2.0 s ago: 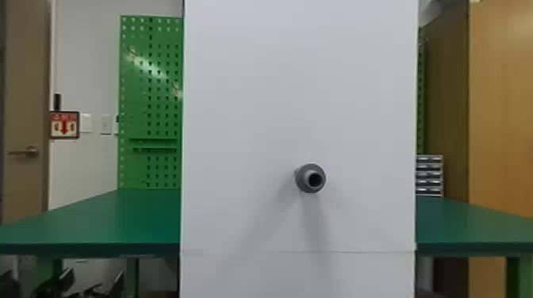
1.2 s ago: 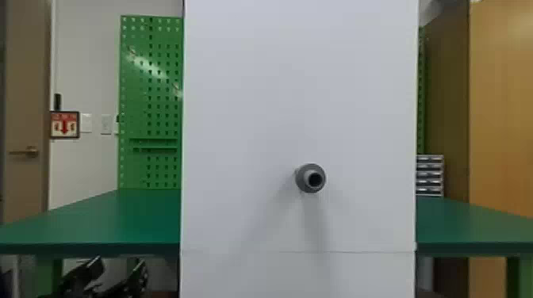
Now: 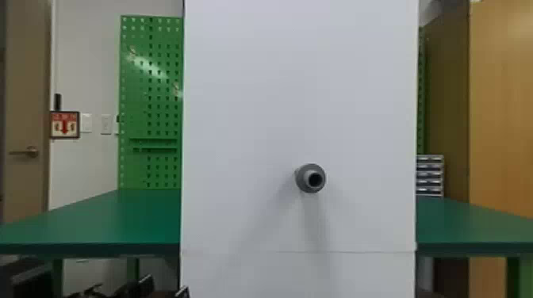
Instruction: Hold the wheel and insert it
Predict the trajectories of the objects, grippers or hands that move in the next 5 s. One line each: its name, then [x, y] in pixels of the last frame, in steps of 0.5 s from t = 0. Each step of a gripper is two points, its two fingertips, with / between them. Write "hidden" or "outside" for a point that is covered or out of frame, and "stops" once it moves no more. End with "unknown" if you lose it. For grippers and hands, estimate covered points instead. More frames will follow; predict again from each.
gray five-spoke wheel: hidden hidden hidden hidden hidden [356, 296] [347, 292] [338, 288] [332, 278] [329, 260] [326, 242]
robot's left gripper: [161, 267]/[192, 276] [168, 277]/[197, 289] [165, 275]/[194, 286] [165, 276]/[195, 287] [165, 276]/[195, 288] [166, 276]/[196, 288] [167, 275]/[197, 287] [168, 274]/[198, 286] [171, 275]/[201, 288] [172, 275]/[202, 287] [175, 273]/[205, 286]
robot's right gripper: outside outside outside outside outside outside outside [403, 281]/[408, 281] [394, 262]/[399, 261] [395, 248]/[401, 247] [389, 230]/[395, 230]

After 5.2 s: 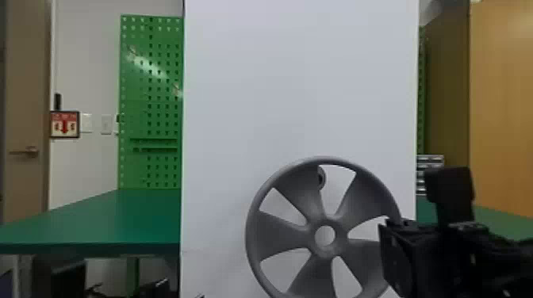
gray five-spoke wheel: [325, 235] [322, 219] [321, 204] [324, 197] [325, 189] [326, 181] [326, 180] [321, 179] stops
robot's left gripper: [176, 273]/[206, 286] [179, 273]/[209, 286] [185, 273]/[215, 287] [194, 275]/[224, 289] [199, 275]/[229, 290] stops
robot's right gripper: [387, 220]/[392, 220] [383, 204]/[389, 203] [383, 192]/[388, 192] [385, 186]/[390, 186] [387, 176]/[392, 175] [386, 172]/[391, 171] [386, 170]/[391, 170] [381, 168]/[386, 168] stops

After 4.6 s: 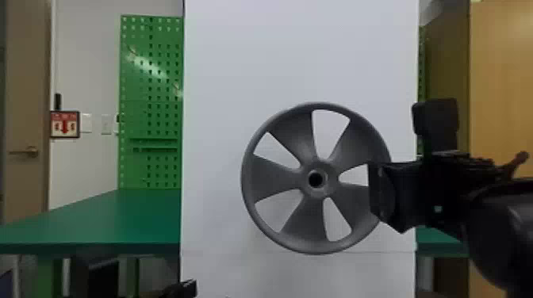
robot's right gripper: [378, 168]/[383, 167] [378, 169]/[383, 168] [377, 169]/[382, 168] [374, 172]/[379, 172] [375, 173]/[380, 173] [377, 173]/[382, 173] [372, 173]/[377, 173] [374, 174]/[378, 173] [368, 173]/[372, 173] stops

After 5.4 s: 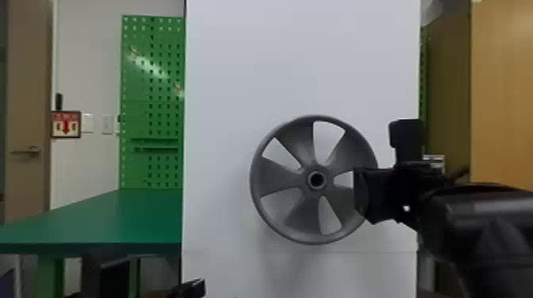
robot's left gripper: [211, 273]/[241, 288] [212, 273]/[241, 289] [211, 273]/[241, 289] [211, 273]/[241, 289] [212, 273]/[241, 289] [211, 274]/[240, 290] [209, 275]/[238, 290] [205, 273]/[234, 288] [202, 274]/[231, 288] [203, 278]/[232, 291] [204, 282]/[234, 294]
robot's right gripper: [370, 173]/[375, 173] [368, 174]/[373, 173] [365, 175]/[377, 174] [355, 175]/[391, 174] [352, 176]/[399, 175] [348, 173]/[395, 173] [344, 174]/[393, 173] [341, 194]/[393, 193] [338, 230]/[390, 229] [344, 271]/[398, 268] outside

